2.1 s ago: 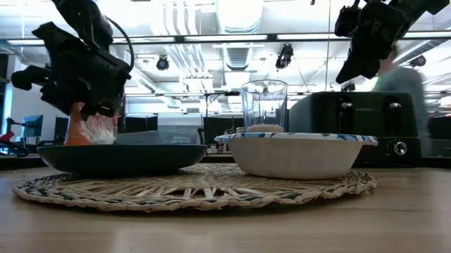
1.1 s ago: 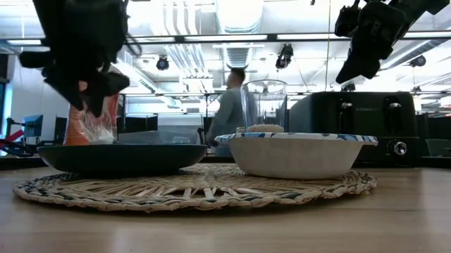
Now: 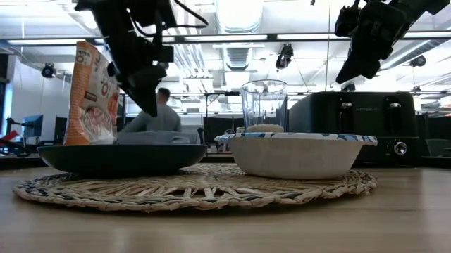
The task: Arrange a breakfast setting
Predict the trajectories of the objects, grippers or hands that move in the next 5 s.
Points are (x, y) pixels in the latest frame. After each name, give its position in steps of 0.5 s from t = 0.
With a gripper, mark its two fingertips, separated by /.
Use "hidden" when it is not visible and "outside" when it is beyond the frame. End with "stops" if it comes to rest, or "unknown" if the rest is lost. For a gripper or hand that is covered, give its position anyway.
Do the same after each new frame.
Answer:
clear plastic bin: (156, 145) (156, 145) (156, 145) (161, 138) (167, 128) (170, 113) (152, 76) (89, 61) (21, 55) (7, 56) (17, 65)
brown bread roll: hidden hidden hidden hidden hidden (145, 129) (118, 96) (65, 83) hidden hidden hidden
robot's left gripper: (149, 113)/(155, 116) (163, 117)/(163, 121) (165, 130)/(166, 134) (163, 147)/(164, 150) (167, 145)/(167, 145) (168, 111)/(168, 111) (150, 57)/(150, 57) (87, 27)/(87, 27) outside outside outside

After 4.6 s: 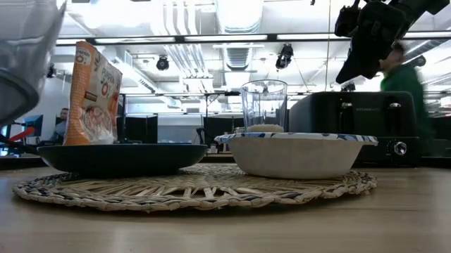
clear plastic bin: (6, 56) (20, 67) (33, 84) (39, 116) stops
robot's left gripper: outside outside outside outside outside outside (18, 25)/(12, 20) (24, 44)/(18, 40) (34, 39)/(29, 35) (52, 37)/(49, 34) (43, 64)/(41, 62)
robot's right gripper: (338, 82)/(338, 82) (338, 82)/(338, 82) (337, 82)/(337, 82) (337, 82)/(337, 82) (337, 82)/(337, 82) (337, 82)/(337, 82) (337, 82)/(337, 82) (336, 82)/(336, 82) (327, 87)/(327, 87) (313, 93)/(313, 93) (312, 53)/(312, 53)

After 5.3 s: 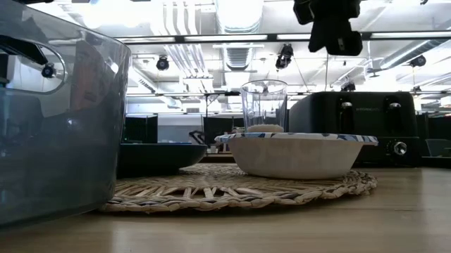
robot's left gripper: (43, 62)/(41, 59) (37, 60)/(34, 57) (30, 60)/(26, 57) (30, 60)/(27, 57) (30, 60)/(27, 57) (31, 60)/(27, 57) (31, 61)/(27, 58) (31, 62)/(27, 59) outside outside outside
robot's right gripper: (311, 51)/(311, 52) (297, 13)/(297, 16) outside/(291, 12) outside outside outside outside outside outside (257, 7)/(225, 20) (307, 29)/(283, 37)

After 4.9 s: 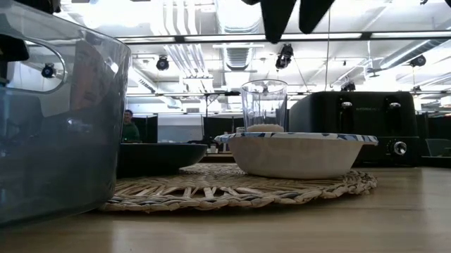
clear plastic bin: (39, 116) (45, 117) (53, 118) (53, 118) (53, 118) (53, 118) (53, 118) (53, 118) (55, 118) (48, 113) (27, 103)
robot's left gripper: outside outside outside (21, 42)/(16, 37) (56, 45)/(54, 41) (11, 35)/(5, 29) (17, 60)/(14, 51) outside outside outside outside
robot's right gripper: (304, 31)/(278, 39) (348, 33)/(331, 39) (377, 41)/(356, 47) (384, 39)/(365, 48) (404, 54)/(386, 59) (415, 59)/(397, 63) (415, 59)/(397, 63) (412, 57)/(395, 61) (398, 45)/(381, 51) (385, 30)/(368, 39) (374, 16)/(357, 27)

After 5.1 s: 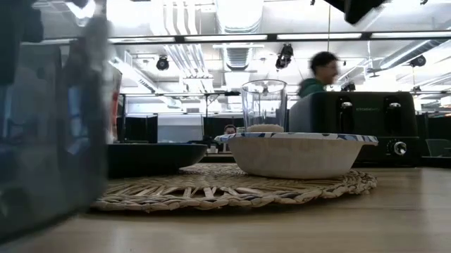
clear plastic bin: (25, 102) (85, 74) (129, 30) (151, 25) (180, 25) (222, 25) (222, 11) (218, 6) (222, 0) (240, 15) (257, 29)
brown bread roll: hidden (6, 95) (56, 52) (92, 51) (134, 34) (192, 27) (197, 21) (195, 14) (208, 6) (201, 32) (194, 58)
robot's left gripper: (3, 82)/(3, 82) (90, 67)/(90, 67) (162, 41)/(162, 41) (177, 47)/(177, 47) (201, 40)/(201, 40) (230, 28)/(230, 28) (239, 7)/(239, 7) outside outside outside (236, 62)/(236, 62)
robot's right gripper: (368, 8)/(352, 21) outside/(374, 2) outside outside outside outside outside outside outside outside outside

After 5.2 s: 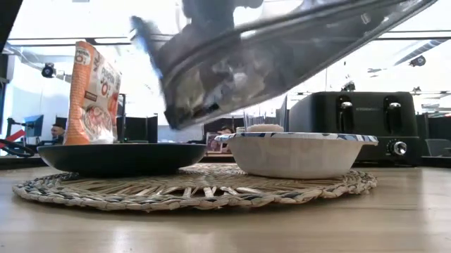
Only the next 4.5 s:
clear plastic bin: (264, 35) (271, 73) (301, 72) (318, 51) (324, 35) (324, 32) (310, 11) (307, 11) (287, 5) (276, 4)
brown bread roll: (192, 69) (211, 98) (248, 92) (282, 73) (307, 55) (316, 48) (291, 32) (290, 30) (261, 20) (245, 16)
paper bowl with blue patterned rim: (296, 155) (296, 155) (308, 154) (316, 154) stops
robot's left gripper: (236, 62)/(236, 62) (258, 52)/(258, 52) (258, 63)/(258, 63) (273, 39)/(273, 39) (283, 32)/(283, 32) (276, 32)/(276, 32) (281, 19)/(281, 19) (279, 18)/(279, 18) (279, 14)/(279, 13) (272, 17)/(272, 17)

